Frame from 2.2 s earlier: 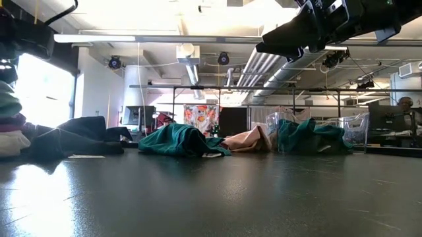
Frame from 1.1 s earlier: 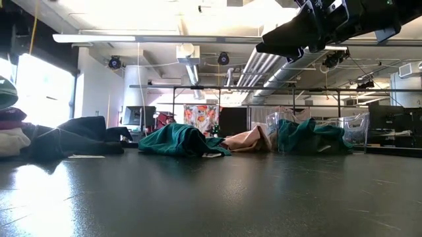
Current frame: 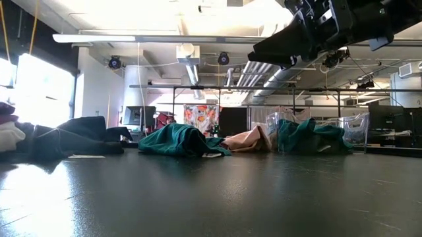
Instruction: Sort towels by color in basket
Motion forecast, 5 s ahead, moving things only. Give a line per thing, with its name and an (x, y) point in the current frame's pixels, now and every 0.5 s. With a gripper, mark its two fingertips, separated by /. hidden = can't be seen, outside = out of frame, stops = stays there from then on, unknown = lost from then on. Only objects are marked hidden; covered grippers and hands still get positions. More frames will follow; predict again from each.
left gripper: outside outside outside outside outside outside outside outside (152, 0)/(148, 0) (180, 24)/(178, 19) (191, 53)/(189, 49)
right gripper: (248, 58)/(254, 47) (247, 56)/(253, 45) (247, 56)/(253, 45) (247, 56)/(253, 45) (247, 56)/(253, 45) (247, 56)/(253, 45) (248, 57)/(254, 45) (246, 52)/(251, 40) (245, 47)/(249, 36) (245, 53)/(246, 42) (248, 69)/(248, 59)

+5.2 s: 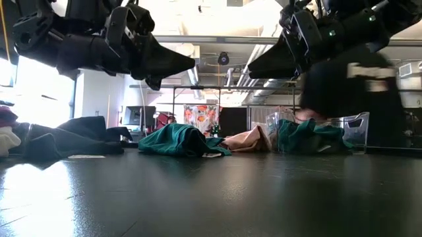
teal towel: (182, 142) (182, 142) (182, 142) (186, 142) (234, 121) (302, 93) (316, 106) (315, 122) (315, 131) (317, 135) (317, 134)
left gripper: (195, 65)/(194, 61) (194, 60)/(193, 56) (181, 40)/(179, 36) (152, 55)/(150, 51) (144, 58)/(142, 54) (147, 45)/(146, 41) (149, 39)/(148, 35) (149, 41)/(147, 36) (148, 42)/(147, 37) (147, 46)/(146, 42) (147, 49)/(145, 45)
right gripper: (250, 76)/(249, 67) (245, 80)/(244, 72) (214, 103)/(211, 97) (196, 139)/(187, 134) (251, 111)/(245, 108) (313, 68)/(308, 66) (325, 86)/(320, 84) (326, 106)/(322, 105) (311, 111)/(307, 109) (308, 129)/(303, 128) (302, 115)/(298, 114)

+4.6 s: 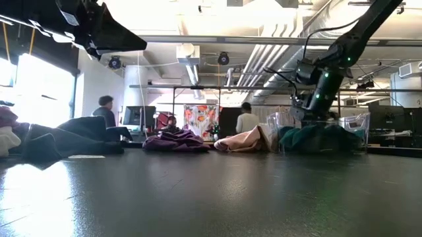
black towel: hidden hidden hidden hidden hidden hidden hidden (377, 132) (334, 92) (322, 97) (318, 113)
left gripper: (147, 47)/(146, 43) (146, 50)/(145, 46) (146, 50)/(145, 46) (146, 49)/(145, 45) (148, 49)/(147, 45) (149, 49)/(148, 45) (149, 48)/(148, 44) (150, 47)/(148, 43) (150, 46)/(149, 42) (155, 44)/(154, 40) (161, 43)/(159, 39)
right gripper: (309, 135)/(304, 134) (300, 111)/(296, 109) (280, 89)/(276, 86) (379, 47)/(382, 40) outside outside outside (378, 109)/(374, 102) (319, 61)/(315, 57) (309, 78)/(304, 74) (311, 110)/(306, 107)

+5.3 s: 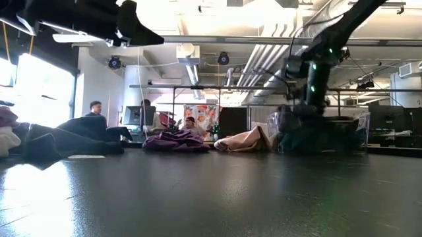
left gripper: (164, 42)/(163, 38) (165, 45)/(164, 41) (166, 48)/(165, 44) (167, 51)/(166, 47) (167, 53)/(165, 49) (166, 54)/(165, 50) (165, 57)/(164, 53) (164, 60)/(163, 56) (164, 63)/(162, 59) stops
right gripper: (312, 129)/(307, 127) (308, 123)/(303, 121) (304, 117)/(300, 115) (301, 111)/(296, 109) (307, 115)/(303, 113) (314, 118)/(310, 116) (315, 121)/(312, 120) (315, 125)/(311, 124) (315, 128)/(311, 127) (315, 133)/(310, 131) (305, 115)/(301, 113)

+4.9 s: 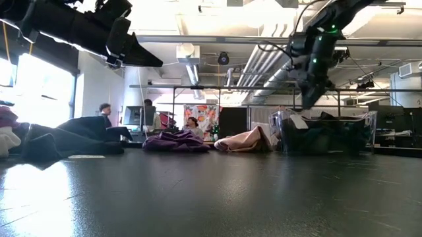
left gripper: (163, 65)/(162, 62) (163, 65)/(162, 62) (163, 65)/(162, 62) (163, 66)/(162, 62) (163, 64)/(162, 60) (164, 63)/(163, 59) (167, 65)/(166, 61) (171, 67)/(169, 63) (176, 76)/(175, 72) (179, 78)/(177, 74) (168, 115)/(175, 111)
right gripper: (307, 111)/(303, 109) (298, 132)/(294, 129) (308, 125)/(304, 122) (331, 134)/(326, 132) (321, 104)/(316, 101) (287, 92)/(284, 87) (265, 97)/(264, 91) (249, 105)/(248, 99) (236, 126)/(235, 119) (235, 133)/(233, 126) (235, 133)/(233, 126)

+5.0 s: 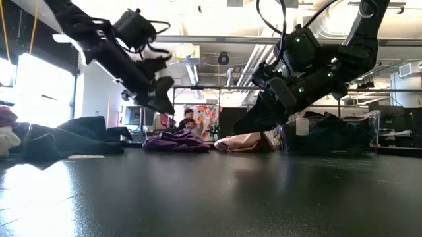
purple towel: (175, 142) (179, 142) (183, 142) (191, 142) (217, 142) (245, 138) (254, 132) (296, 82) (318, 104) (321, 115) (323, 109)
left gripper: (168, 115)/(175, 111) (171, 126)/(178, 121) (174, 137)/(181, 131) (180, 147)/(186, 140) (197, 143)/(200, 139) (221, 116)/(224, 111) (224, 91)/(225, 87) (199, 85)/(200, 81) (194, 88)/(196, 84) stops
right gripper: (235, 133)/(233, 126) (236, 135)/(234, 128) (237, 136)/(235, 129) (239, 132)/(237, 124) (242, 110)/(239, 103) (237, 123)/(232, 117) (251, 135)/(246, 129) (290, 78)/(286, 74) (318, 110)/(312, 107) (324, 117)/(315, 116) (323, 98)/(313, 97)

